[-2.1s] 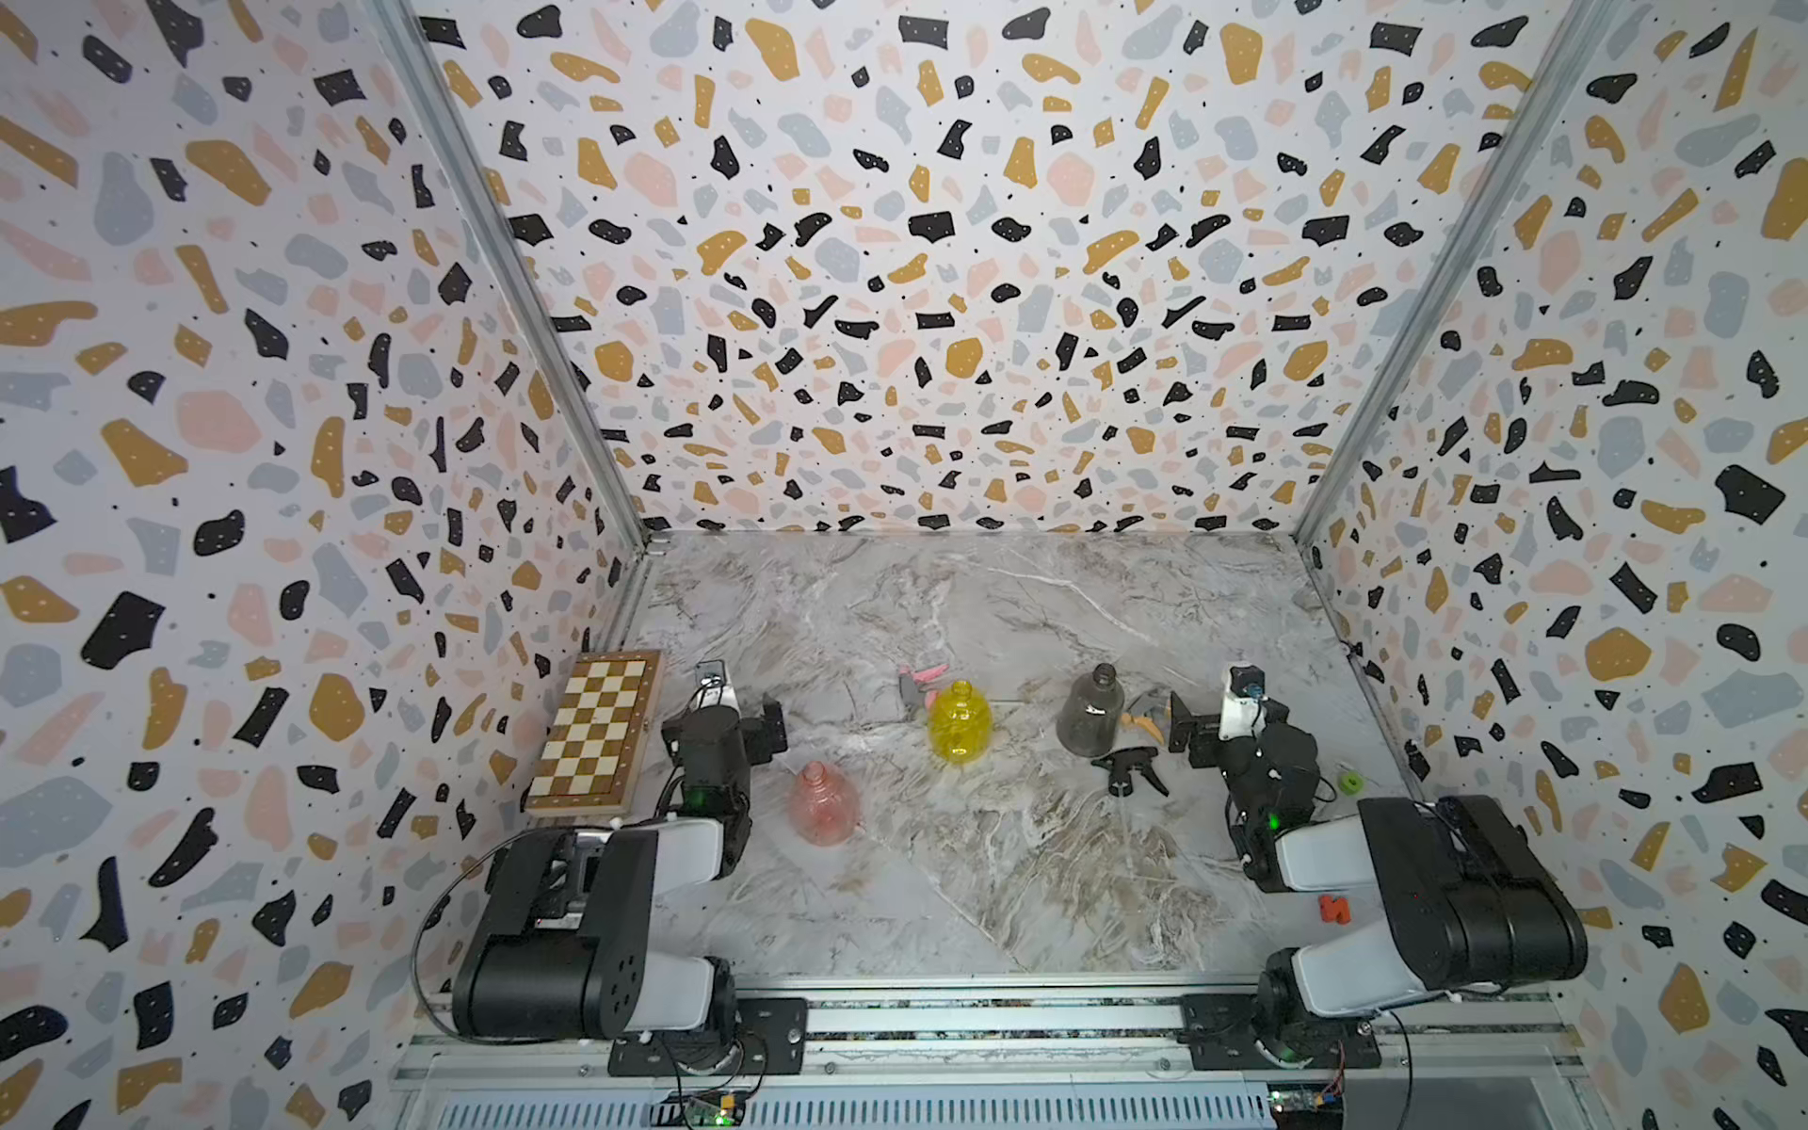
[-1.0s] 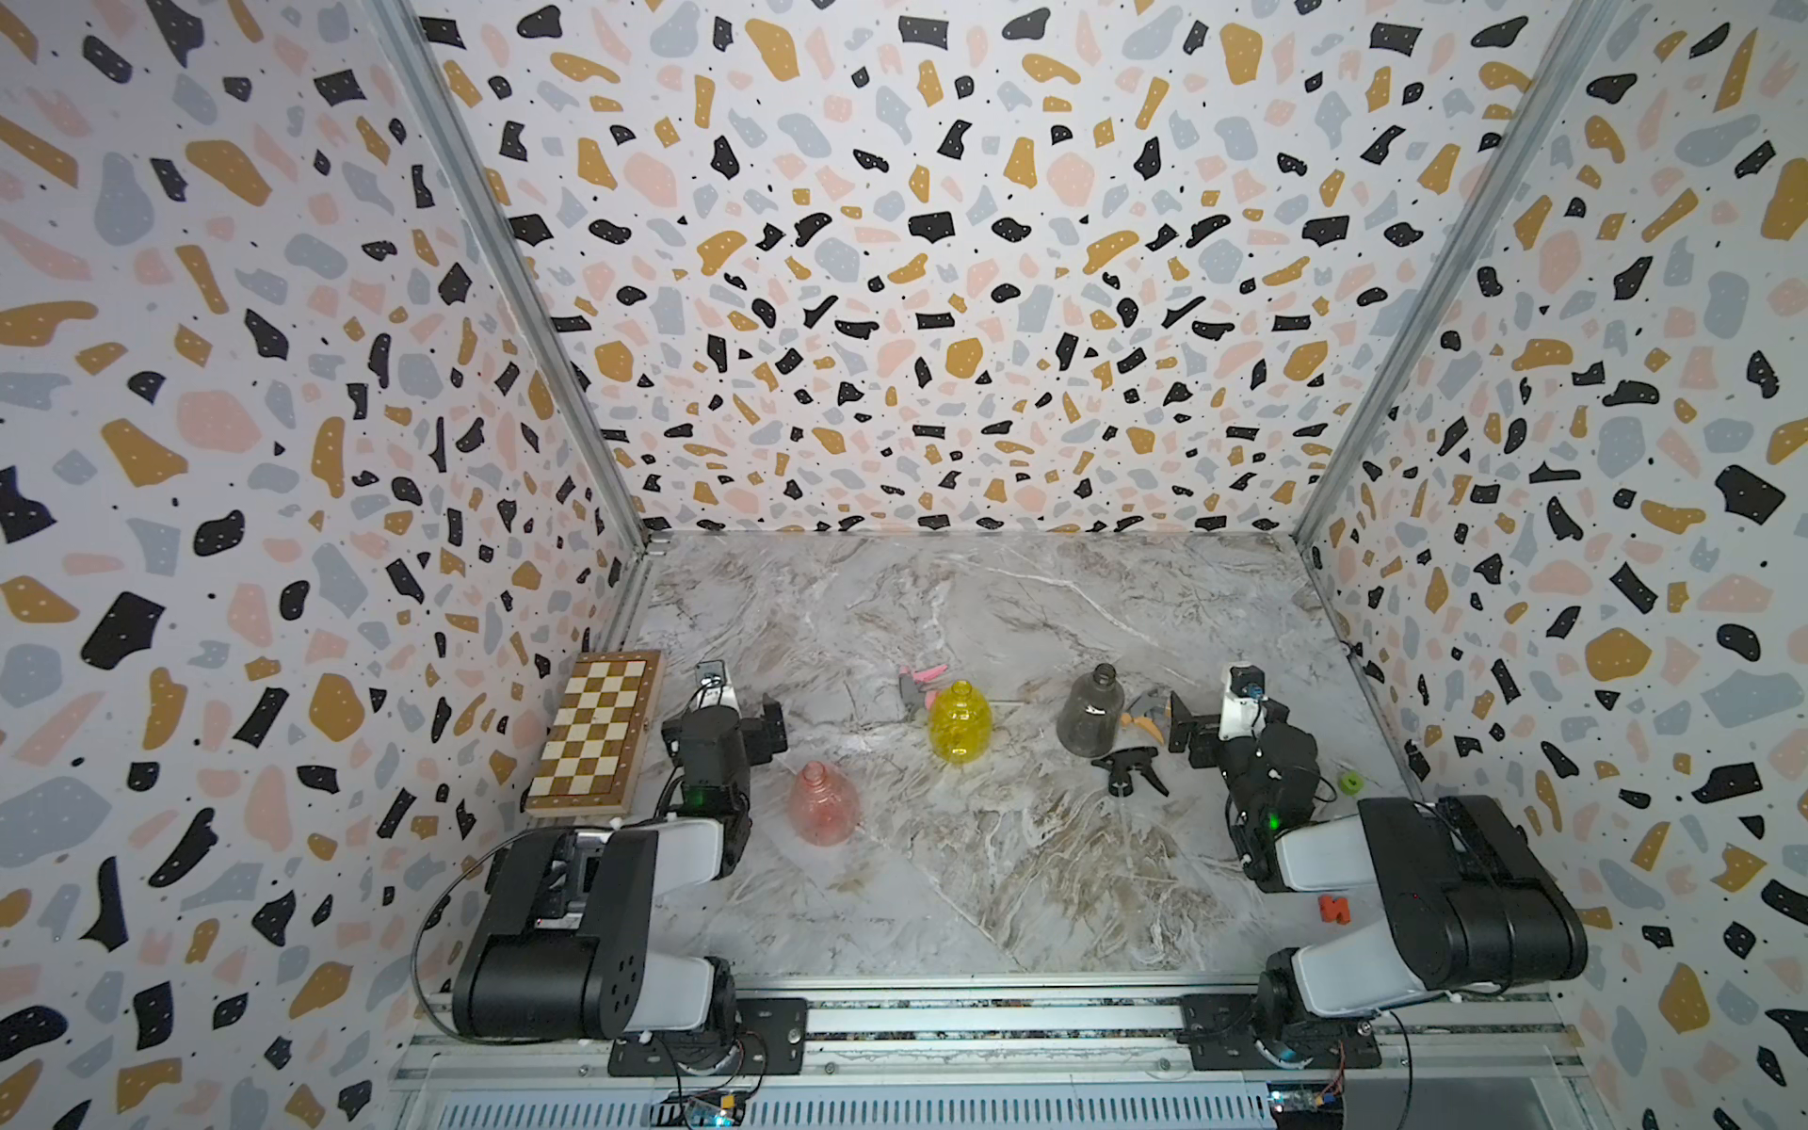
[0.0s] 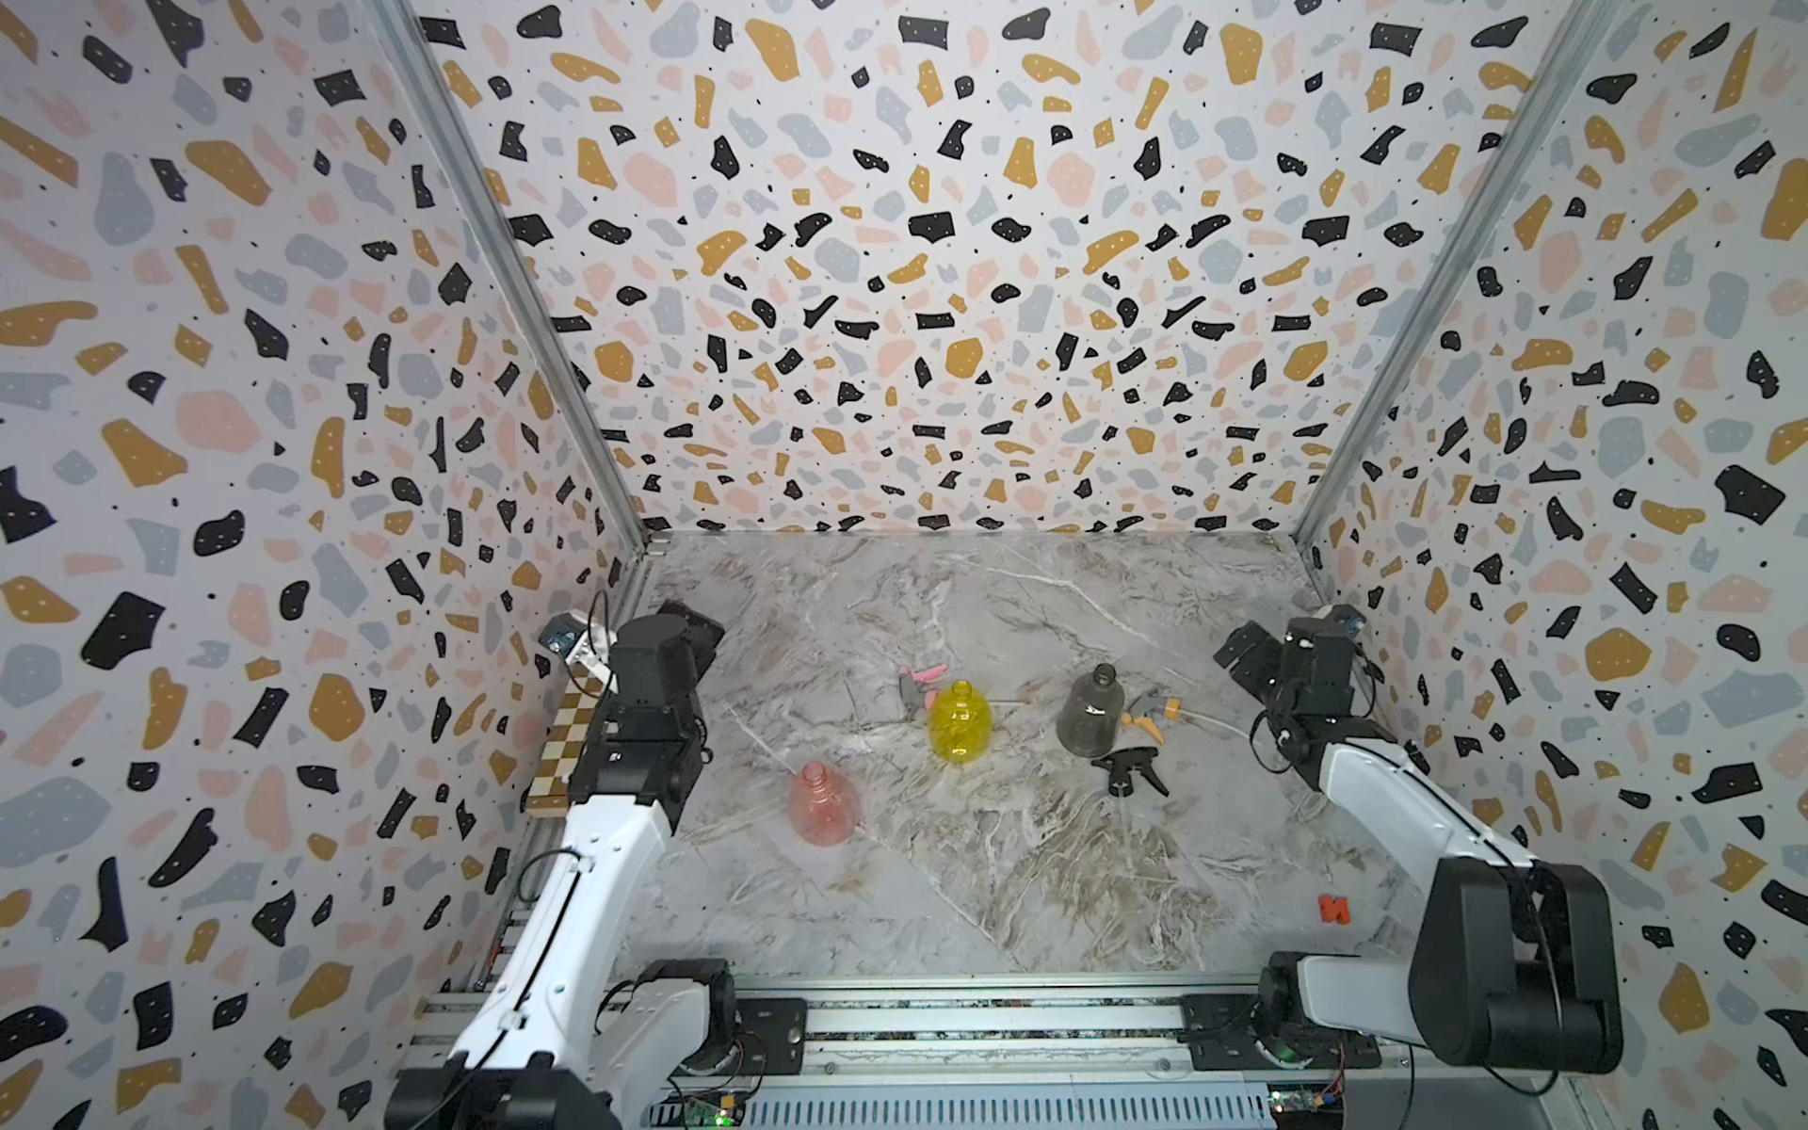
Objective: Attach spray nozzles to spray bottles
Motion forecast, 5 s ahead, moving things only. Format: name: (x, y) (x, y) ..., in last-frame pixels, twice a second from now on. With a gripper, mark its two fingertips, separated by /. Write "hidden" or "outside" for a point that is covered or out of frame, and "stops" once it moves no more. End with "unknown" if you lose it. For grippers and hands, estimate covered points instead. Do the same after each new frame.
pink translucent bottle: (822, 802) (822, 802) (822, 802) (822, 804) (835, 797) (856, 785) (963, 778) (1032, 793) (1037, 820) (1024, 816) (998, 791)
robot's left gripper: (630, 672)/(677, 607) (661, 680)/(718, 624) (680, 703)/(742, 653) (687, 704)/(750, 656) (689, 704)/(751, 656) (696, 702)/(758, 656) (807, 657)/(862, 642) (956, 728)/(984, 769) (993, 794)/(999, 855) (998, 807)/(998, 870) (998, 806)/(997, 872)
robot's right gripper: (1236, 632)/(1289, 677) (935, 658)/(984, 626) (813, 781)/(841, 744) (800, 788)/(821, 759) (799, 781)/(813, 761) (822, 778)/(836, 758) (976, 728)/(991, 713) (1070, 757)/(1078, 743) (1073, 788)/(1072, 771) (1038, 778)/(1035, 761) (1026, 739)/(1023, 722)

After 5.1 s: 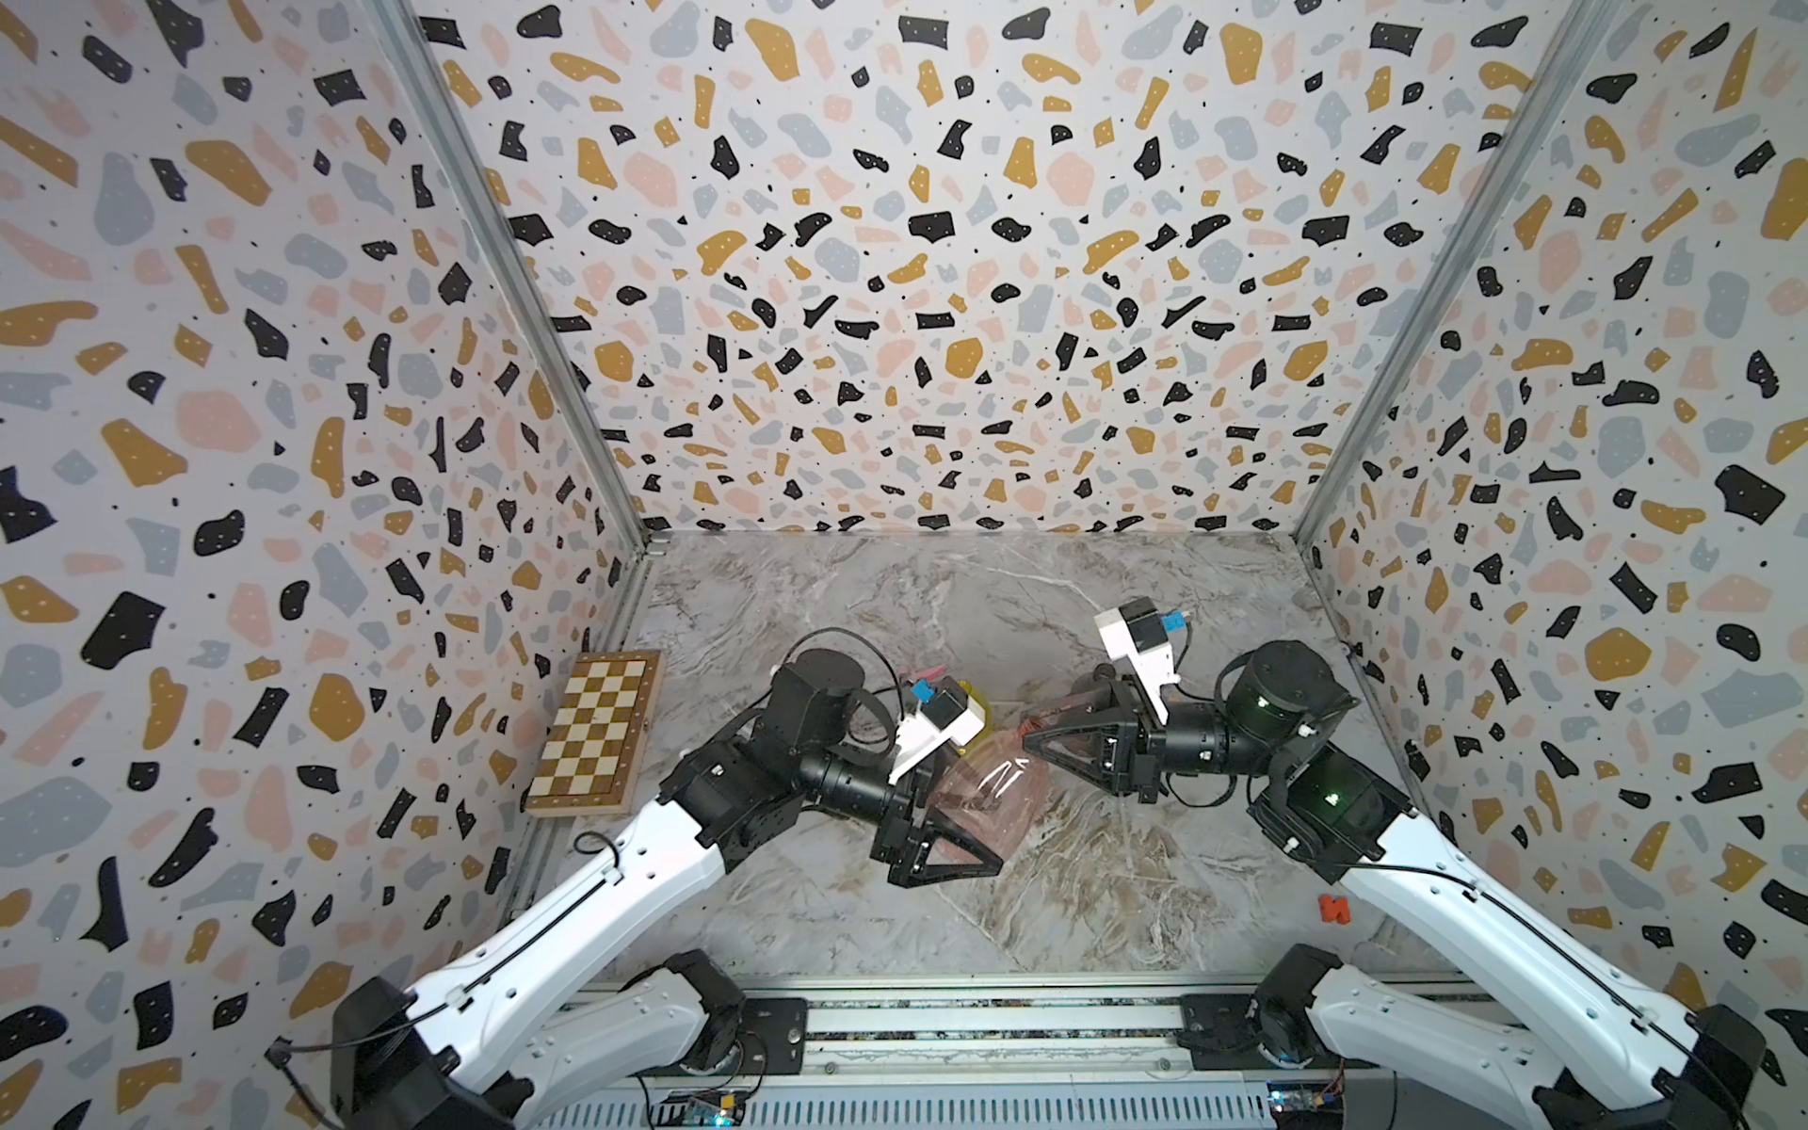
pink translucent bottle: (994, 788) (992, 783) (997, 783) (996, 775) (971, 736) (931, 698) stops
robot's left gripper: (998, 806)/(997, 872) (998, 807)/(997, 871) (998, 807)/(998, 864) (994, 804)/(997, 858) (963, 750)/(988, 802) (909, 723)/(953, 762) stops
robot's right gripper: (1025, 736)/(1023, 719) (1021, 729)/(1019, 711) (1033, 733)/(1033, 716) (1037, 732)/(1041, 700) (1107, 688)/(1140, 673) (1127, 782)/(1174, 791) (1167, 721)/(1208, 736) (1220, 707)/(1247, 723) (1185, 736)/(1213, 751) (1164, 706)/(1198, 720) (1151, 710)/(1180, 720)

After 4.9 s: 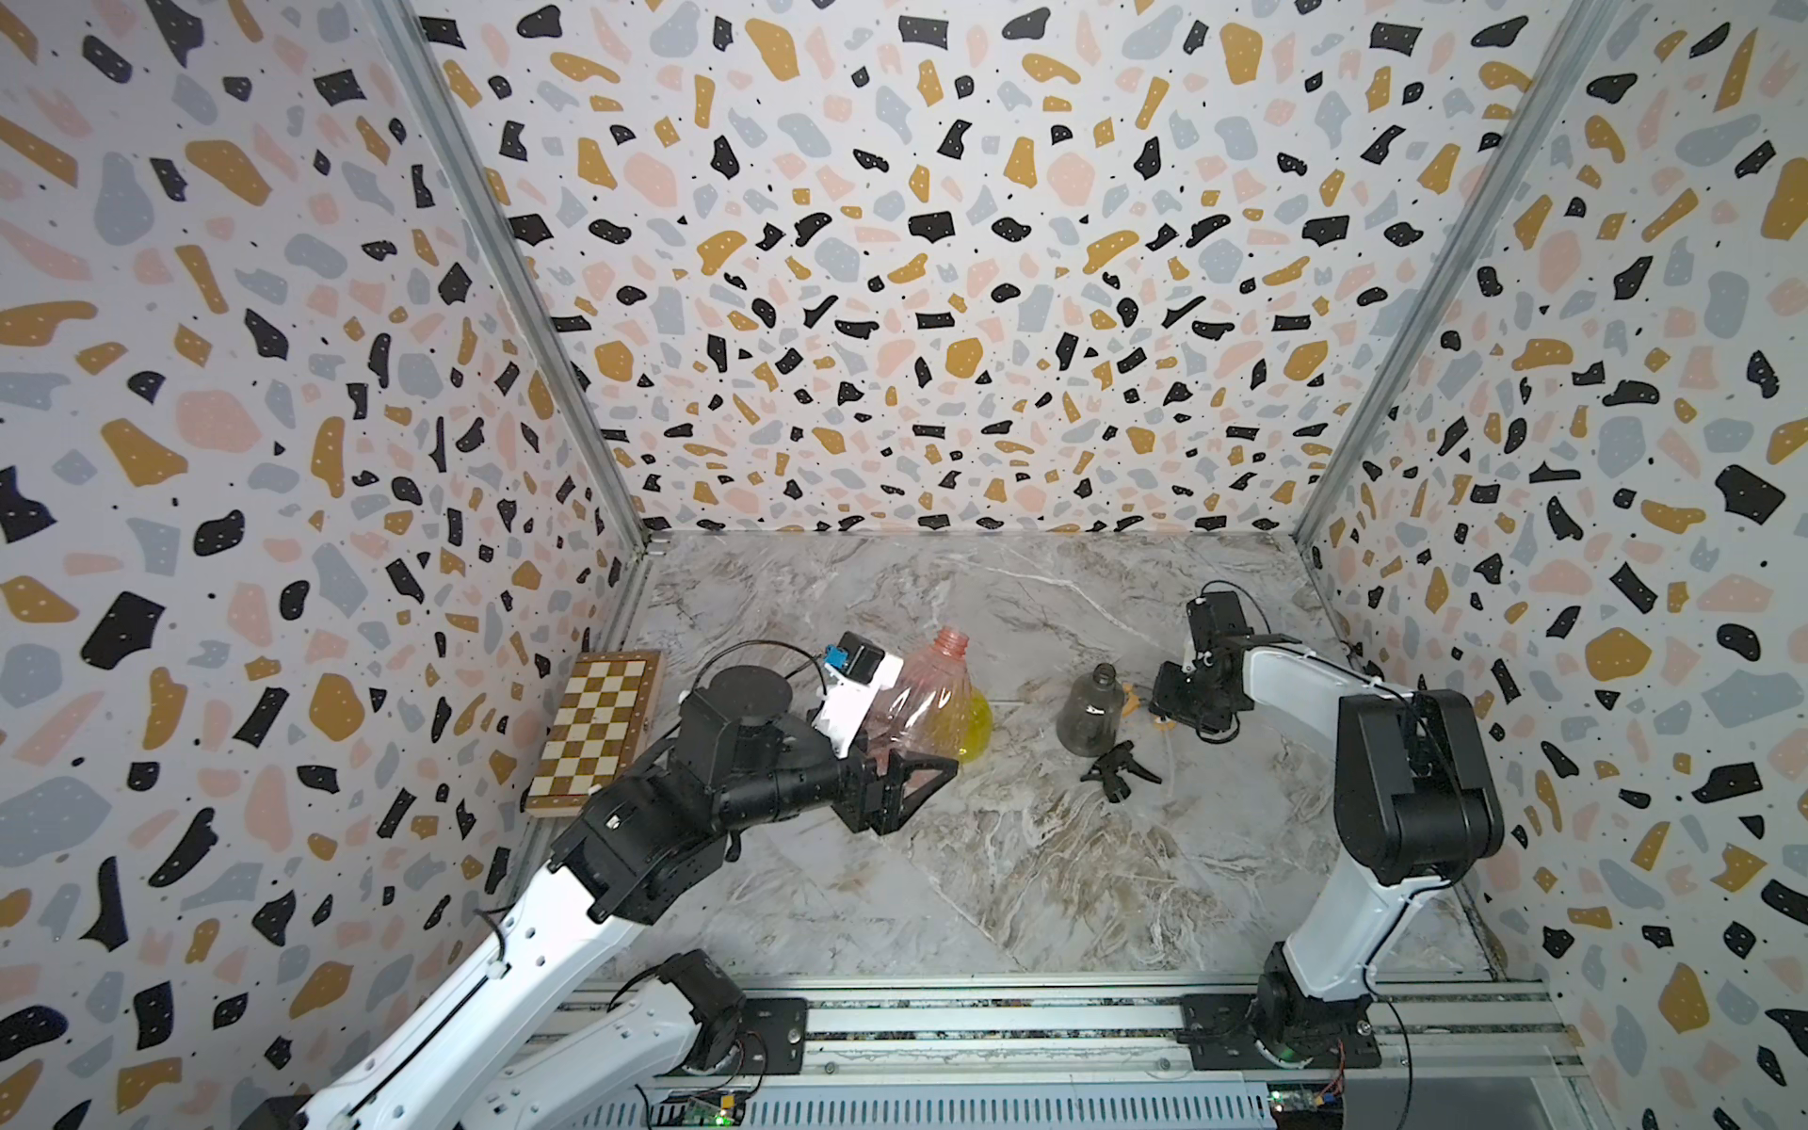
pink translucent bottle: (924, 703) (926, 703) (940, 701) (970, 718) (1009, 774) (1011, 774) (1003, 771) (988, 761) (981, 759) (976, 762) (975, 776)
grey and orange spray nozzle: (1150, 701) (1154, 695) (1169, 657) (1152, 596) (1123, 595) (1100, 601) (1076, 624) (1044, 680) (1058, 695) (1073, 704) (1064, 716)
robot's left gripper: (909, 730)/(953, 769) (911, 730)/(955, 768) (919, 728)/(963, 764) (956, 731)/(990, 775) (1007, 775)/(1026, 840) (1012, 776)/(1029, 844) (1007, 772)/(1024, 843) (997, 750)/(1019, 818) (989, 747)/(1012, 818) (990, 758)/(1009, 832) (988, 772)/(1005, 848)
robot's right gripper: (1151, 707)/(1181, 718) (1153, 716)/(1172, 723) (1193, 664)/(1213, 673) (1137, 601)/(1155, 602) (1137, 585)/(1150, 567) (1093, 589)/(1101, 567) (1059, 614)/(1067, 591) (1026, 674)/(1033, 650) (1027, 698)/(1032, 668) (1016, 714)/(1022, 678) (1005, 715)/(1013, 677)

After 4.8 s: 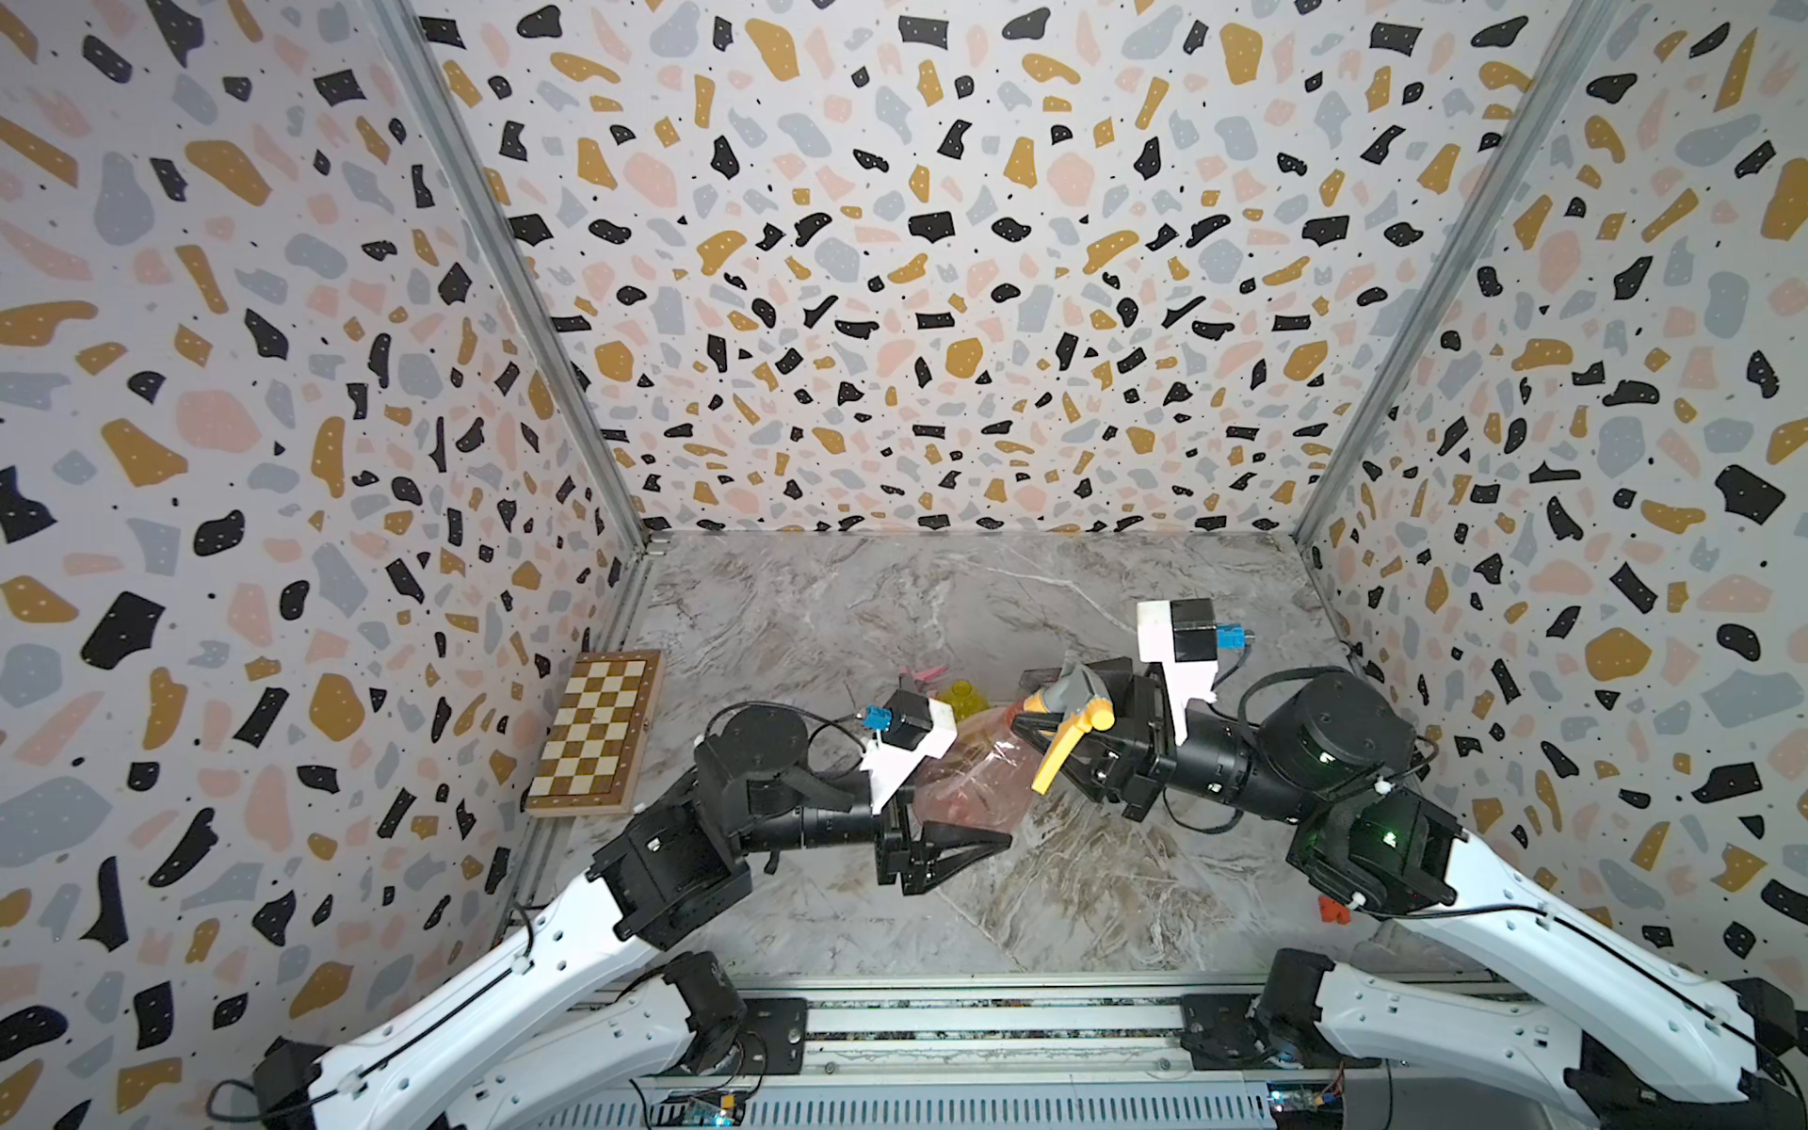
pink translucent bottle: (975, 774) (975, 780) (975, 780) (969, 777) (966, 780) (964, 787) (963, 793) (962, 795) (958, 780) (957, 733) (954, 716)
grey and orange spray nozzle: (1068, 718) (1059, 715) (1068, 706) (1068, 715) (1062, 726) (1057, 726) (1054, 732) (1051, 744) (1045, 733) (1031, 683) (1030, 648)
robot's left gripper: (989, 766)/(1007, 841) (990, 770)/(1006, 846) (989, 767)/(1005, 844) (983, 765)/(1000, 843) (979, 766)/(998, 845) (979, 775)/(996, 853) (978, 782)/(993, 861) (973, 783)/(988, 864) (964, 763)/(986, 841) (945, 714)/(986, 778) (948, 695)/(992, 758)
robot's right gripper: (1016, 716)/(1023, 677) (1002, 718)/(1008, 681) (988, 725)/(996, 681) (1013, 730)/(1022, 682) (1024, 726)/(1031, 686) (1025, 721)/(1028, 691) (1013, 741)/(1016, 712) (1017, 762)/(1019, 727) (1006, 751)/(1010, 719) (988, 695)/(1003, 680) (981, 736)/(1007, 708)

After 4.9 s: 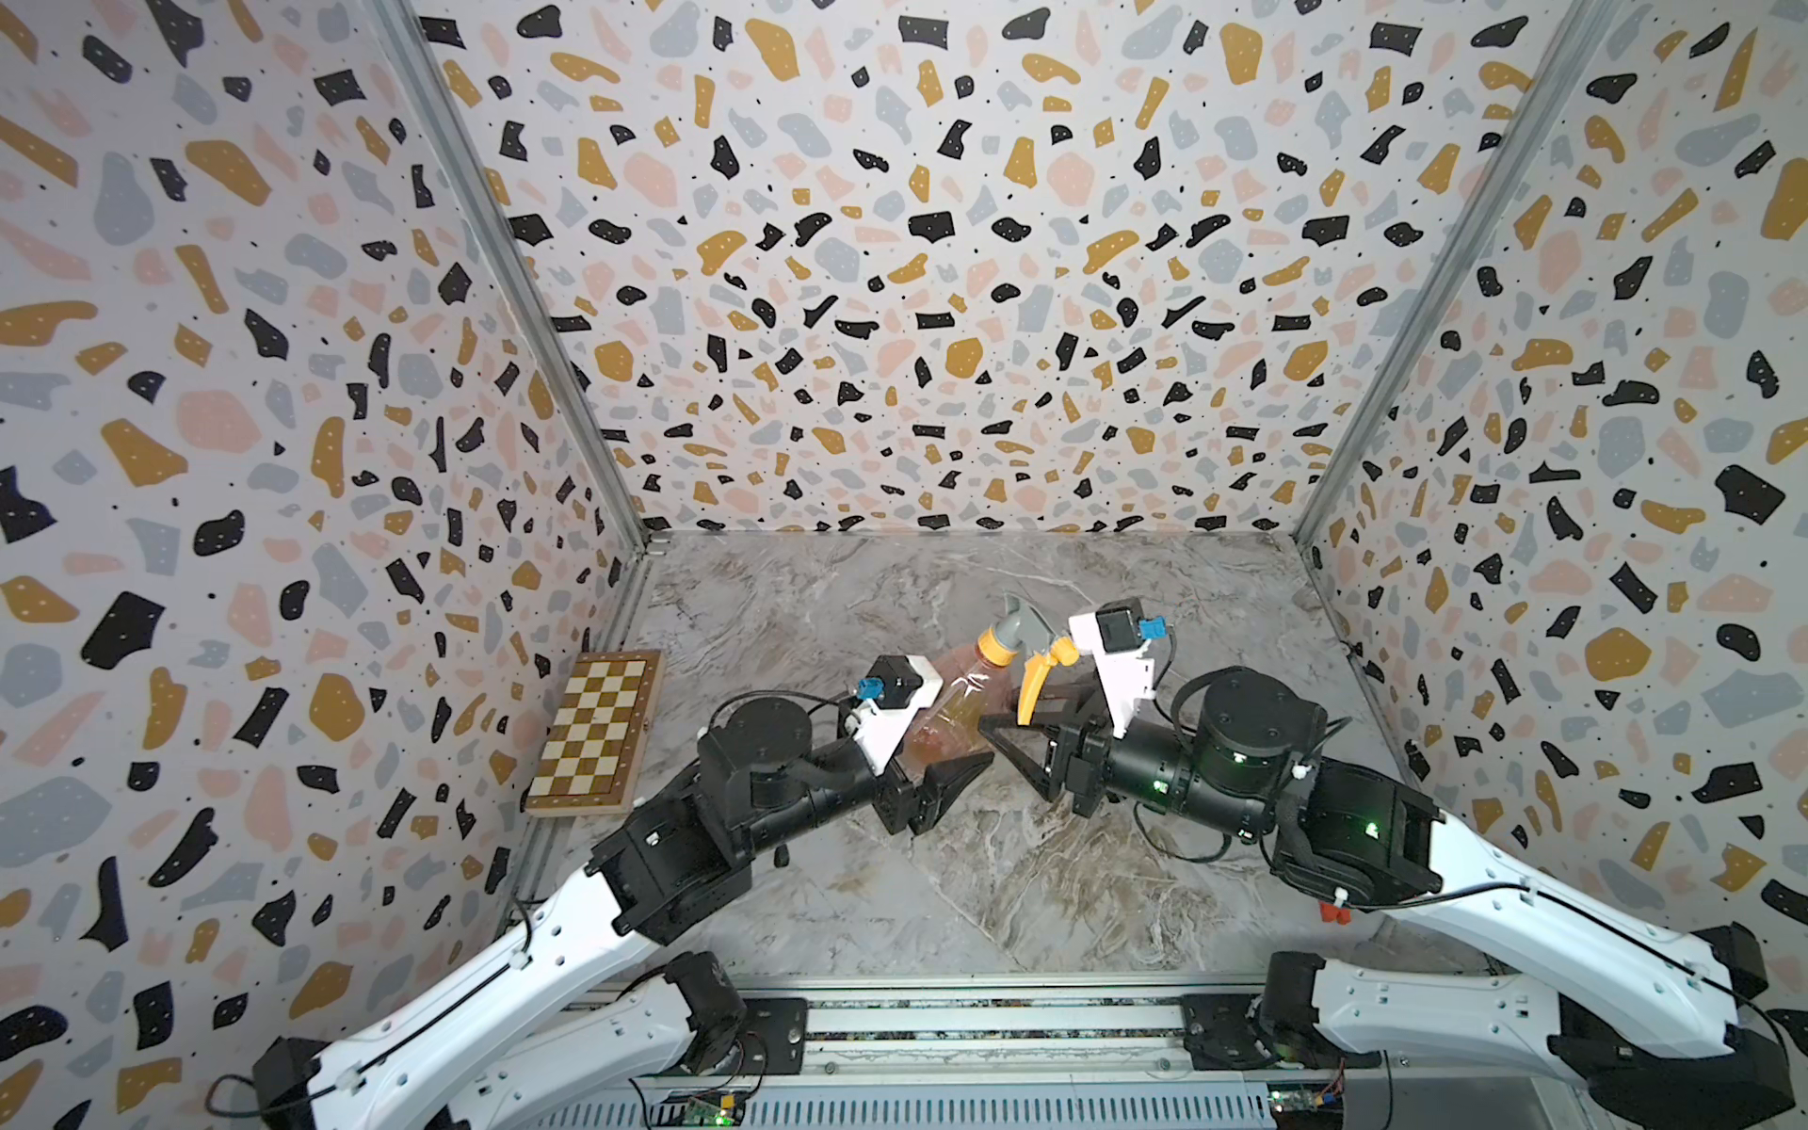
pink translucent bottle: (952, 715) (962, 723) (972, 732) (974, 736) (967, 734) (959, 734) (957, 743) (955, 753) (958, 762) (966, 769) (969, 787)
grey and orange spray nozzle: (1028, 647) (1035, 653) (1041, 660) (1031, 664) (1016, 659) (1010, 651) (1005, 662) (1002, 677) (968, 697) stops
robot's left gripper: (944, 697)/(989, 758) (960, 700)/(999, 765) (975, 719)/(1009, 787) (974, 715)/(1009, 780) (975, 714)/(1011, 778) (968, 702)/(1000, 767) (985, 731)/(1004, 800) (983, 740)/(999, 812) (986, 736)/(1004, 805) (990, 741)/(1005, 812) (989, 752)/(1003, 826)
robot's right gripper: (980, 723)/(1005, 701) (1025, 758)/(1048, 706) (1047, 749)/(1075, 690) (1009, 757)/(1033, 704) (931, 865)/(948, 782) (1009, 887)/(1019, 803) (1056, 815)/(1082, 733) (1013, 712)/(1039, 652) (937, 812)/(949, 744) (1021, 839)/(1025, 762) (997, 732)/(1013, 661)

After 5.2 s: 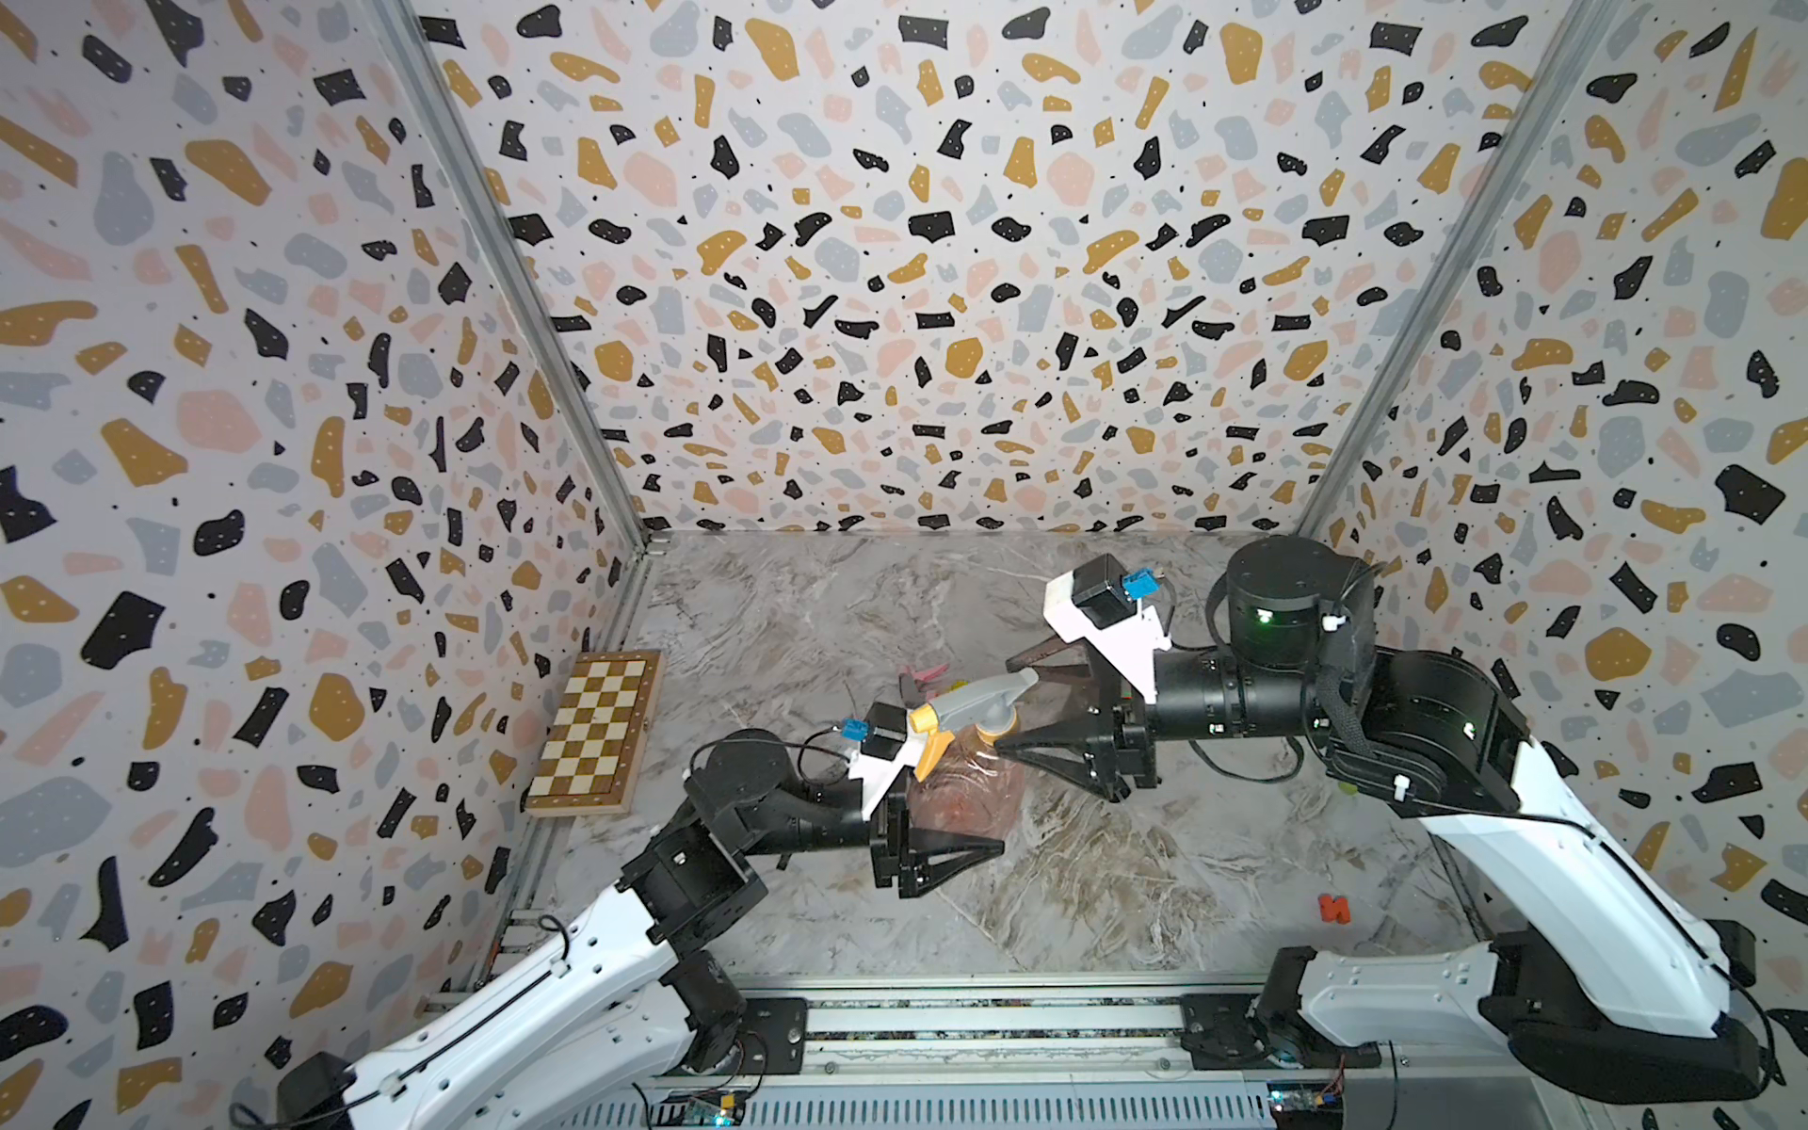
pink translucent bottle: (969, 797) (975, 811) (977, 805) (974, 792) (963, 766) (953, 744) (949, 740) (940, 737) (940, 743) (951, 765) (958, 777)
grey and orange spray nozzle: (969, 715) (980, 723) (977, 720) (986, 701) (984, 676) (973, 654) (975, 650) (984, 641) (995, 646) (1009, 672) (1017, 686)
robot's left gripper: (989, 766)/(999, 843) (994, 783)/(999, 859) (994, 784)/(1000, 859) (987, 770)/(998, 844) (969, 749)/(991, 820) (943, 721)/(984, 780) (945, 723)/(987, 781) (948, 709)/(989, 770) (945, 700)/(987, 762) (961, 720)/(994, 792) (982, 751)/(1000, 833)
robot's right gripper: (996, 748)/(1007, 673) (980, 760)/(981, 697) (979, 746)/(979, 714) (986, 731)/(988, 700) (965, 716)/(973, 689) (950, 687)/(970, 673) (954, 682)/(976, 669) (952, 702)/(984, 676) (982, 730)/(1024, 676) (1041, 693)/(1078, 625) (1031, 729)/(1046, 638)

